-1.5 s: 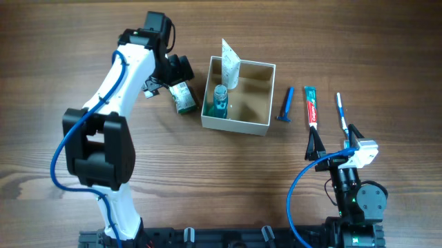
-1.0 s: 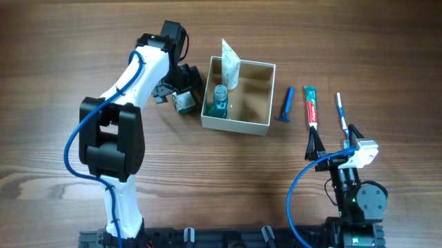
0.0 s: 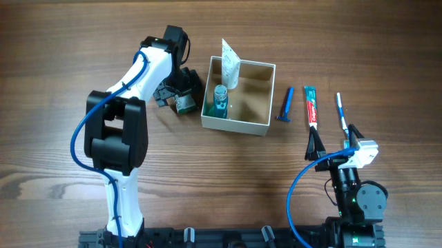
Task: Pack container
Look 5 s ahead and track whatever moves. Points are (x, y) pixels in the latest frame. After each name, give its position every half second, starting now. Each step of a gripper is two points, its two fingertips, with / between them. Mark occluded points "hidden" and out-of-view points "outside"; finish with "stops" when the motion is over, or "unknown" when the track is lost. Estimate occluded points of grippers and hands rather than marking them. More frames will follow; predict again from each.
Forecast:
green and white soap box: (183, 97) (183, 97) (183, 98) (180, 101) (162, 63) (193, 23) (238, 45) (242, 81) (236, 97) (231, 98) (231, 98)
robot's left gripper: (169, 103)/(196, 92) (170, 105)/(194, 94) (174, 103)/(190, 96) (175, 105)/(187, 100) (155, 60)/(169, 54) (191, 24)/(210, 20) (242, 39)/(260, 41) (255, 50)/(272, 57) (254, 56)/(275, 66) (224, 37)/(260, 47) (115, 42)/(155, 28)

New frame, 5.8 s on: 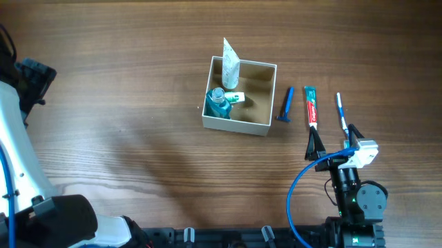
robot's right gripper: (314, 127)/(349, 125) (314, 127)/(349, 125) (314, 127)/(349, 125) (316, 125)/(351, 123) (346, 120)/(366, 117) (365, 69)/(407, 75) (318, 73)/(354, 86) (303, 93)/(335, 98) (305, 98)/(336, 99) (304, 109)/(333, 109) (304, 110)/(329, 110)

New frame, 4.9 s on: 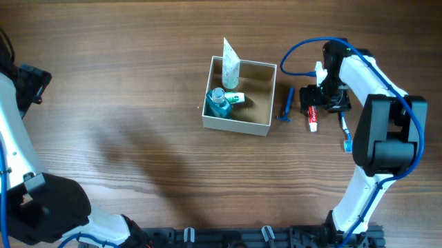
red and teal toothpaste tube: (311, 108) (316, 108) (315, 108) (315, 108) (315, 105) (315, 101) (297, 84) (267, 90) (261, 101) stops
robot's right gripper: (303, 111)/(330, 111) (311, 109)/(320, 110) (314, 97)/(315, 97) (308, 96)/(323, 100) (307, 113)/(321, 117) (315, 116)/(317, 117) (293, 87)/(295, 88) (260, 80)/(267, 82) (261, 81)/(287, 88) (293, 77)/(318, 87) (291, 99)/(312, 110)

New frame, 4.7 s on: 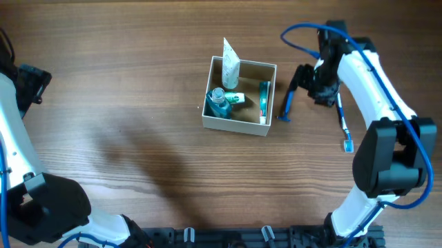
blue razor: (287, 105) (287, 105) (287, 105) (291, 106) (298, 101) (290, 102) (272, 110) (263, 116) (263, 112) stops
robot's right gripper: (292, 91)/(315, 103) (289, 96)/(311, 107) (286, 99)/(308, 107) (288, 106)/(303, 111) (298, 111)/(298, 112) (291, 71)/(292, 72) (250, 78)/(264, 80) (295, 89)/(318, 95) (329, 87)/(363, 95) (319, 118)/(351, 122) (319, 114)/(350, 113)

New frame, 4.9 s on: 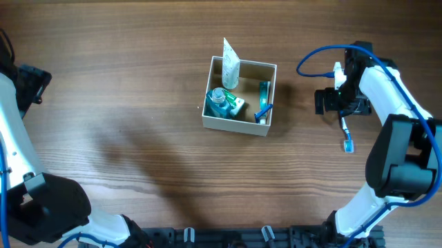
blue and white toothbrush: (344, 123) (338, 119) (331, 114) (309, 85) (258, 80) (252, 93) (248, 101) stops
robot's left gripper: (19, 125)/(40, 90) (19, 125)/(40, 90) (19, 125)/(40, 90) (19, 125)/(40, 90) (19, 125)/(40, 90) (19, 125)/(40, 90) (19, 125)/(40, 90) (19, 125)/(40, 90) (19, 125)/(40, 90) (19, 125)/(41, 91) (27, 94)/(46, 59)
robot's right gripper: (318, 112)/(350, 112) (318, 119)/(346, 119) (331, 124)/(332, 124) (304, 74)/(304, 74) (253, 69)/(257, 71) (252, 68)/(269, 74) (316, 55)/(346, 71) (355, 33)/(389, 48) (361, 15)/(395, 31) stops

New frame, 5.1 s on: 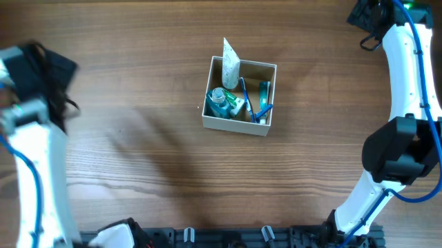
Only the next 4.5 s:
robot's left gripper: (44, 99)/(63, 65) (89, 129)/(113, 104) (92, 141)/(115, 121) (92, 139)/(123, 126) (94, 138)/(129, 127) (104, 134)/(140, 129) stops

